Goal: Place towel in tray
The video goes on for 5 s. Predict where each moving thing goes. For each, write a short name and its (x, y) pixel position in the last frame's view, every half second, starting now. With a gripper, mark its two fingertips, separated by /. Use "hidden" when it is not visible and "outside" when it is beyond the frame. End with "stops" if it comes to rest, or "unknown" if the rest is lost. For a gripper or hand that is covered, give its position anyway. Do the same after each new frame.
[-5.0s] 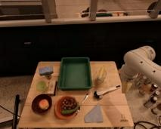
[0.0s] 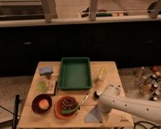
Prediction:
gray folded towel: (95, 116) (94, 118) (93, 120) (92, 120) (92, 121) (91, 121) (91, 121) (91, 122) (91, 122) (90, 122) (88, 120)
robot's right gripper: (104, 123)/(98, 104) (102, 119)/(99, 109) (101, 115)/(100, 112) (103, 118)/(99, 108) (103, 125)/(96, 106) (104, 124)/(94, 105) (103, 125)/(90, 107) (102, 125)/(87, 110) (101, 126)/(86, 112) (97, 124)/(88, 116) (94, 120)/(92, 119)

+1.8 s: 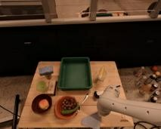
gray folded towel: (92, 121) (92, 121) (91, 121) (91, 122) (91, 122) (90, 122) (89, 121) (90, 119) (92, 117) (93, 112) (93, 110)
robot's right gripper: (103, 124)/(97, 107) (103, 125)/(94, 105) (103, 124)/(92, 106) (102, 125)/(88, 109) (101, 126)/(86, 111) (99, 125)/(87, 114) (95, 121)/(91, 118) (96, 118)/(95, 117) (98, 116)/(97, 115) (100, 112)/(99, 111) (101, 108)/(100, 107)

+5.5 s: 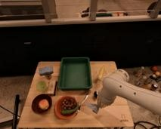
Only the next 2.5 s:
gray folded towel: (93, 108) (91, 103) (88, 98) (86, 94) (83, 89) (81, 85)
robot's right gripper: (100, 107)/(99, 106) (95, 101)/(94, 100) (92, 96)/(92, 95) (90, 91)/(90, 90) (89, 88)/(88, 87) (87, 84)/(86, 83)

